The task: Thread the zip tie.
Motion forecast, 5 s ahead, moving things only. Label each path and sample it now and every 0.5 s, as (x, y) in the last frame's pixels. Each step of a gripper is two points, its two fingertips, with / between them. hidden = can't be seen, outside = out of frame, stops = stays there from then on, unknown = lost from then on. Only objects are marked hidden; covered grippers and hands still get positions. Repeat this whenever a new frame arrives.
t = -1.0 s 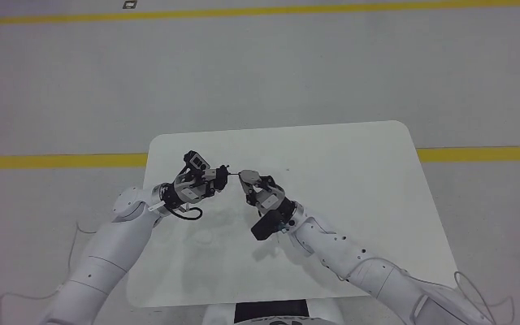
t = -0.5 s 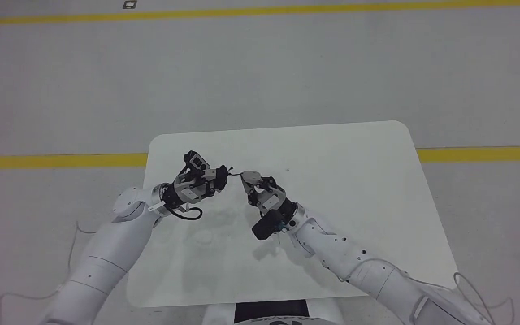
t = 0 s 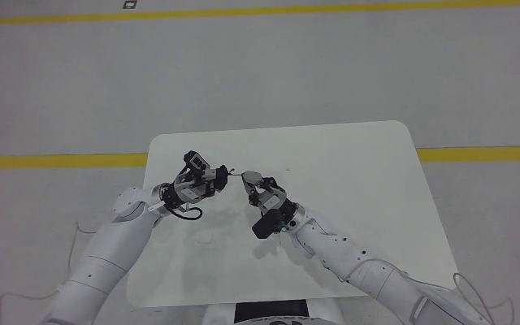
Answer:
black zip tie: (240, 174) (241, 174) (242, 175) (243, 175) (244, 176) (244, 177) (242, 182) (243, 180) (240, 181) (241, 191) (241, 197)
black cable bundle: (221, 178) (221, 178) (221, 178) (221, 178) (221, 178) (221, 178) (221, 178) (220, 178) (216, 180) (216, 188) (215, 193)
robot's left gripper: (230, 174)/(229, 174) (230, 174)/(229, 174) (230, 174)/(229, 174) (230, 174)/(229, 174) (230, 174)/(229, 174) (230, 174)/(229, 174) (230, 174)/(229, 174) (230, 174)/(229, 174) (222, 174)/(222, 174) (222, 181)/(222, 181) (228, 195)/(227, 194)
robot's right gripper: (241, 173)/(242, 173) (241, 174)/(242, 173) (242, 174)/(243, 174) (243, 175)/(243, 175) (243, 175)/(244, 175) (244, 175)/(245, 175) (240, 184)/(250, 172) (235, 200)/(269, 161) (261, 198)/(289, 156) (268, 191)/(298, 154) (292, 176)/(318, 147)

